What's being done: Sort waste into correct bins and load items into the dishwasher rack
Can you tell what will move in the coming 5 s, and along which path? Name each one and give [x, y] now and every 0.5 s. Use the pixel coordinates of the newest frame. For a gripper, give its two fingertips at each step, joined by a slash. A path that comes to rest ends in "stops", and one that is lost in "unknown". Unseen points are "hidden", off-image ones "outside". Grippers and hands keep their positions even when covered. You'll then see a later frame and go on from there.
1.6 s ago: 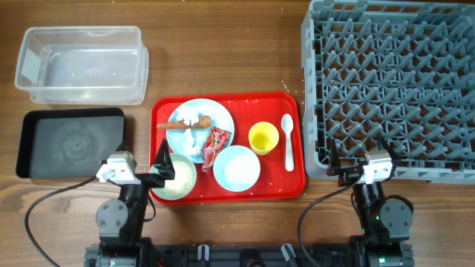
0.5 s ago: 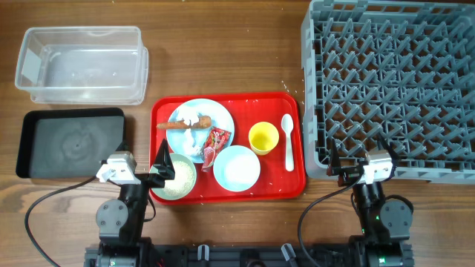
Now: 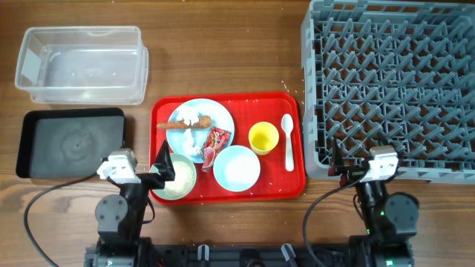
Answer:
crumpled white tissue: [188, 115] [188, 115] [188, 115] [188, 115] hidden hidden hidden [106, 72] stops
orange carrot: [185, 123] [185, 123] [185, 123] [185, 123] [185, 123] [185, 123] [185, 123] [185, 123] [185, 123] [187, 123] [165, 128]
robot's left gripper: [126, 144]/[163, 142] [124, 125]/[164, 118] [144, 103]/[180, 95] [179, 113]/[194, 111] [182, 102]/[182, 101] [92, 46]/[117, 34] [122, 67]/[150, 56] [174, 123]/[198, 101] [177, 133]/[191, 111] [178, 123]/[183, 115] [173, 105]/[176, 102]
robot's right gripper: [334, 140]/[376, 135] [338, 127]/[380, 124] [334, 125]/[375, 122] stops

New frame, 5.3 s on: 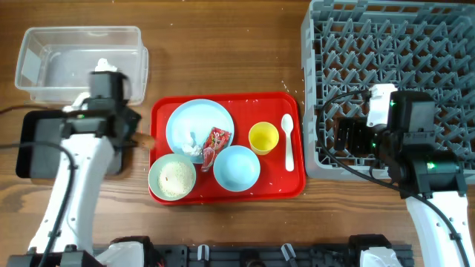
crumpled white tissue: [191, 144] [191, 144] [191, 144] [191, 144] [179, 125] hidden hidden [123, 91] stops
orange carrot: [131, 138] [80, 156] [76, 159] stops
robot's left gripper: [121, 130]/[123, 126] [68, 157]/[70, 149] [92, 122]/[101, 105] [183, 134]/[200, 128] [181, 125]/[181, 125] [85, 46]/[107, 28] [91, 54]/[114, 37] [104, 70]/[126, 55] [180, 122]/[211, 118] [192, 144]/[217, 144] [199, 142]/[199, 142]

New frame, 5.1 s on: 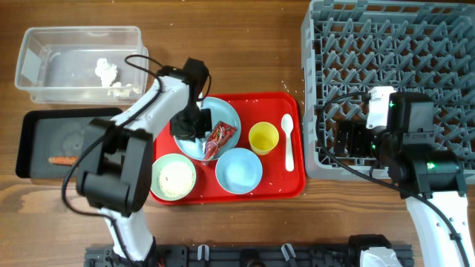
red snack wrapper: [218, 139] [217, 140] [213, 142] [148, 67] [133, 68] [124, 69] stops
yellow cup: [263, 138] [263, 138] [263, 138] [263, 138] [263, 138] [263, 138] [263, 138] [261, 135] [266, 85] [280, 88] [285, 89]
robot's left gripper: [195, 139]/[200, 139] [203, 136]/[229, 138] [213, 140]/[214, 140] [152, 57]/[152, 57] [92, 44]/[113, 31] [180, 89]/[204, 82] [236, 129]/[260, 132] [249, 133]/[249, 133] [255, 92]/[255, 92] [272, 95]/[272, 95] [279, 97]/[279, 97]
robot's right gripper: [334, 128]/[374, 126] [334, 128]/[374, 126] [333, 128]/[374, 126] [334, 128]/[374, 126] [334, 128]/[374, 126] [333, 128]/[374, 126] [335, 132]/[376, 133] [336, 132]/[376, 134] [298, 107]/[324, 99] [285, 106]/[295, 89] [287, 102]/[293, 91]

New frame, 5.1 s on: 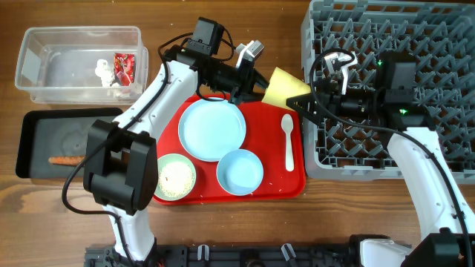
yellow cup: [286, 89] [284, 88] [303, 89] [369, 107] [438, 126] [440, 128] [440, 128] [440, 128] [440, 128] hidden [440, 128]
light blue bowl: [240, 172] [240, 172] [240, 172] [240, 172] [240, 172] [240, 172] [240, 172] [246, 160] [257, 137] [389, 32] hidden
robot's left gripper: [279, 97]/[279, 97] [277, 97]/[278, 96] [211, 83]/[213, 81] [137, 95]/[140, 93] [135, 95]/[138, 94] [131, 101]/[142, 96] [128, 104]/[147, 95] stops
robot's right gripper: [287, 102]/[293, 91] [287, 100]/[294, 90] [302, 99]/[318, 96] [422, 94]/[449, 108] [434, 122]/[458, 142] [418, 86]/[449, 111] [269, 128]/[296, 119] [250, 171]/[267, 165] [275, 143]/[275, 143] [432, 36]/[432, 36] outside

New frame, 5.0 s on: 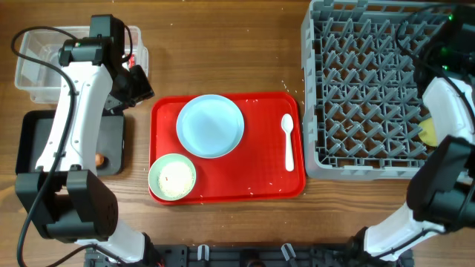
light blue bowl: hidden hidden [465, 90] [448, 88] hidden hidden hidden hidden hidden hidden hidden
light green bowl: [172, 177] [172, 177] [172, 177] [172, 177] [172, 177] [173, 177] [172, 170] [167, 154] [150, 140] [124, 127] [108, 120]
white rice: [176, 179] [176, 179] [176, 179] [176, 179] [176, 179] [176, 179] [175, 173] [170, 157] [151, 146] [123, 136] [103, 137]
robot's left gripper: [128, 104]/[147, 96] [128, 104]/[147, 96] [128, 105]/[147, 96] [127, 105]/[148, 96] [158, 134]/[184, 127] [189, 174]/[204, 170] [196, 171]/[200, 170] [196, 161]/[196, 161] [157, 123]/[157, 123] [111, 106]/[111, 106] [103, 109]/[103, 109]
robot's right gripper: outside outside [452, 68]/outside [415, 62]/[455, 61] [349, 96]/[382, 99] [348, 95]/[381, 100] [348, 95]/[381, 100] [348, 95]/[381, 100] [348, 95]/[381, 100] [348, 96]/[380, 101] [349, 100]/[381, 105]

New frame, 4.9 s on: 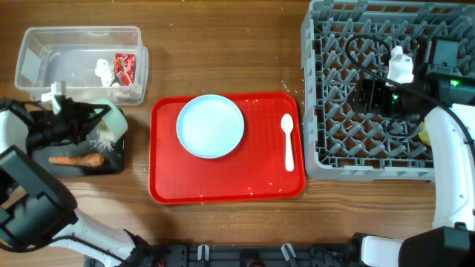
light green bowl: [108, 120] [105, 119] [102, 118] [105, 120] [167, 116] [195, 112] [204, 116] [213, 121] [213, 121] [223, 108] hidden
white rice: [104, 136] [101, 145] stops
robot's left gripper: [108, 107]/[108, 107] [104, 112]/[104, 112] [102, 112]/[102, 112] [102, 113]/[102, 112] [166, 112]/[166, 112] [209, 110]/[209, 110] [223, 126]/[232, 128] [108, 120]/[129, 108] [97, 124]/[116, 109] stops
robot's right gripper: [348, 99]/[381, 105] [349, 100]/[382, 105] [349, 103]/[382, 108] [349, 103]/[381, 109] [349, 104]/[381, 110] [349, 105]/[381, 110] [346, 104]/[382, 110] [263, 103]/[294, 94] [220, 123]/[236, 122] [245, 105]/[245, 105] outside

